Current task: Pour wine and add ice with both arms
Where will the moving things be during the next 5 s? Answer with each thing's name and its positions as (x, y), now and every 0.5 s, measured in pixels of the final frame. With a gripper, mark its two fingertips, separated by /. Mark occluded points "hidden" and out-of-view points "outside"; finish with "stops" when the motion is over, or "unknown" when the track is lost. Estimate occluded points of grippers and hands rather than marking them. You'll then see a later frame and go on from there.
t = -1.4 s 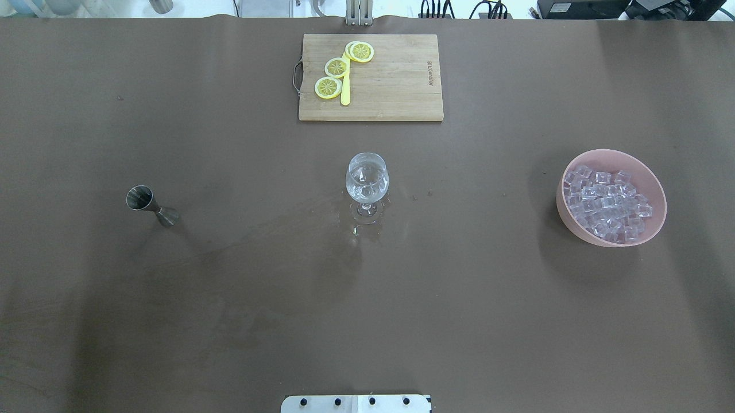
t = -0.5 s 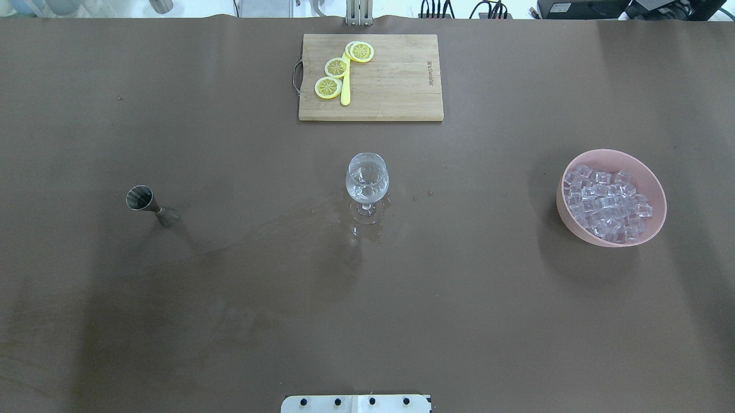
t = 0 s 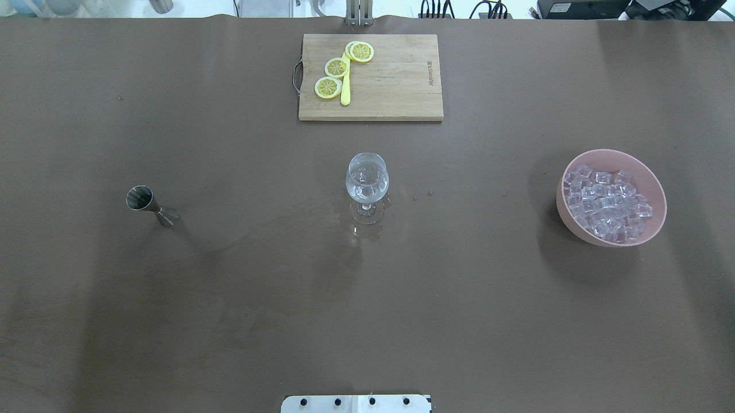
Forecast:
robot's left gripper: outside outside outside outside outside outside (21, 133)/(49, 157) (51, 167)/(69, 197) (94, 182)/(109, 214) (127, 186)/(143, 217) (144, 184)/(159, 214)

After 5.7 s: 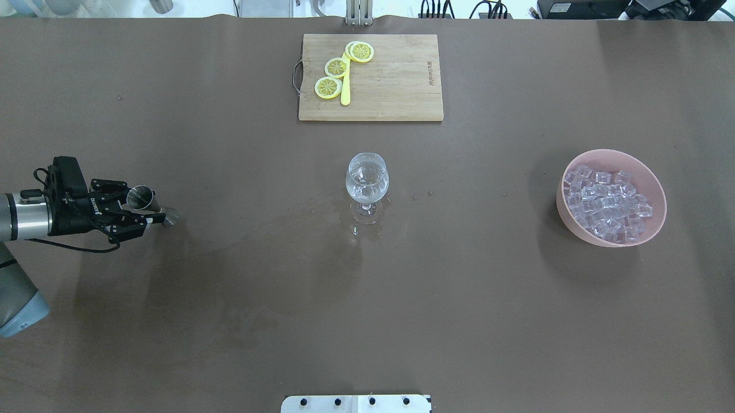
steel jigger: (152, 205) (155, 201) (167, 196) (169, 186) (172, 177) (178, 175) (183, 173) (186, 162) (193, 147) (227, 146) (268, 145)
robot's left gripper: (157, 196)/(167, 218) (164, 205)/(167, 212) (176, 199)/(178, 206) (184, 190)/(186, 196) (178, 182)/(181, 188) (177, 183)/(180, 189) (187, 185)/(190, 191) (193, 162)/(196, 169) (199, 150)/(203, 156) (233, 150)/(237, 157) (268, 142)/(271, 150)

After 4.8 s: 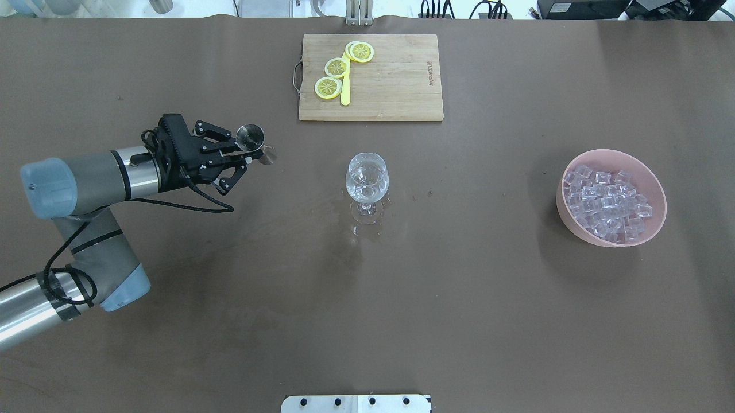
steel jigger: (255, 143) (286, 146) (317, 149) (342, 149) (350, 139) (343, 122) (345, 118) (352, 129) (358, 130) (358, 124) (354, 116)
robot's left gripper: (259, 146)/(263, 153) (276, 137)/(279, 145) (308, 144)/(311, 152) (343, 146)/(345, 155) (346, 134)/(349, 143) (337, 113)/(339, 122) (337, 107)/(338, 115) (345, 121)/(345, 129) (352, 117)/(352, 126) (352, 108)/(352, 116) (346, 98)/(345, 106)

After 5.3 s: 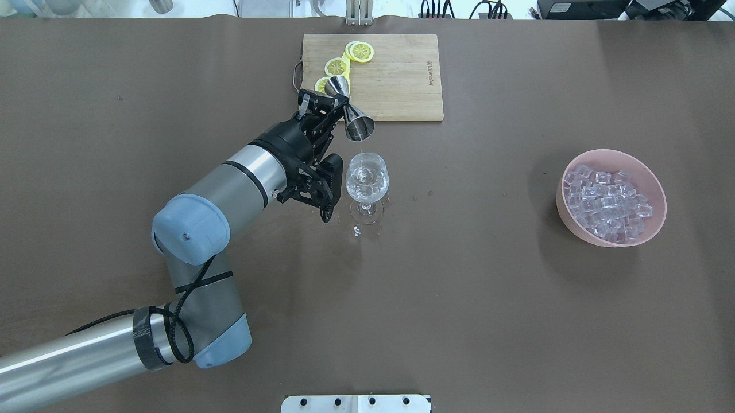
steel jigger: (351, 111) (350, 107) (346, 100) (343, 96) (347, 101) (346, 109) (332, 118) (306, 126) (261, 117) (200, 113) (145, 111)
robot's left gripper: (345, 97)/(344, 106) (344, 93)/(343, 100) (341, 87)/(339, 94) (338, 82)/(336, 89) (340, 89)/(338, 96) (345, 97)/(343, 104) (327, 103)/(328, 111) (296, 116)/(301, 124) (256, 112)/(262, 119) (186, 100)/(193, 106) (148, 122)/(155, 125)

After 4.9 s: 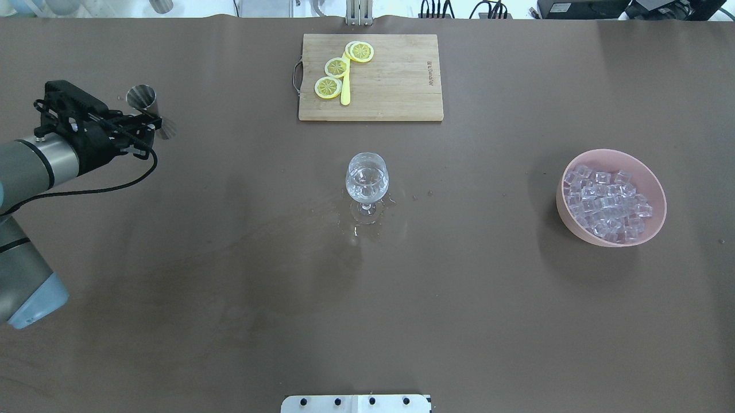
steel jigger: (149, 109) (125, 125) (103, 139) (106, 144) (110, 149) (114, 154) (118, 160) stops
robot's left gripper: (154, 118)/(161, 122) (111, 140)/(118, 142) (107, 148)/(114, 150) (109, 154)/(116, 156) (113, 157)/(120, 158) (115, 160)/(122, 161) (109, 159)/(130, 163) (96, 158)/(134, 165) (93, 159)/(130, 167) (68, 114)/(108, 120) (1, 80)/(46, 84)

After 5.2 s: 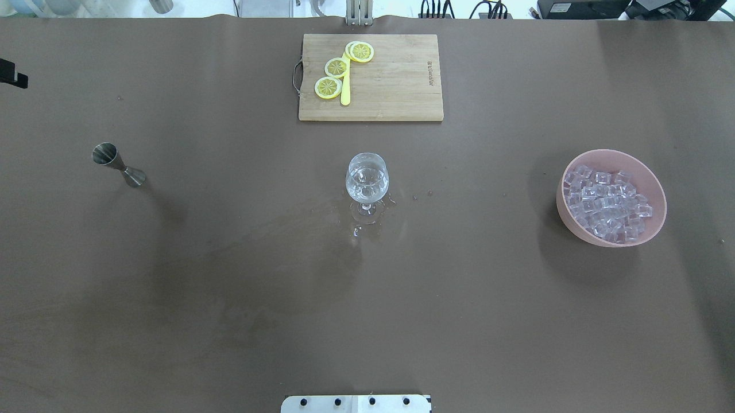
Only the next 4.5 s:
clear ice cube: (601, 208) (601, 208) (601, 208) (601, 208) (601, 208) (601, 207) (601, 199) (555, 183) (437, 171) (383, 173)
robot's left gripper: outside/(28, 84) outside/(2, 99) outside outside outside outside outside outside stops
robot's right gripper: outside (677, 169)/(718, 167) (609, 187)/(649, 186) (593, 199)/(630, 196) (599, 206)/(624, 204) (601, 207)/(625, 205) (604, 204)/(615, 204) (561, 178)/(573, 177) (426, 170)/(439, 172) (376, 170)/(389, 173)

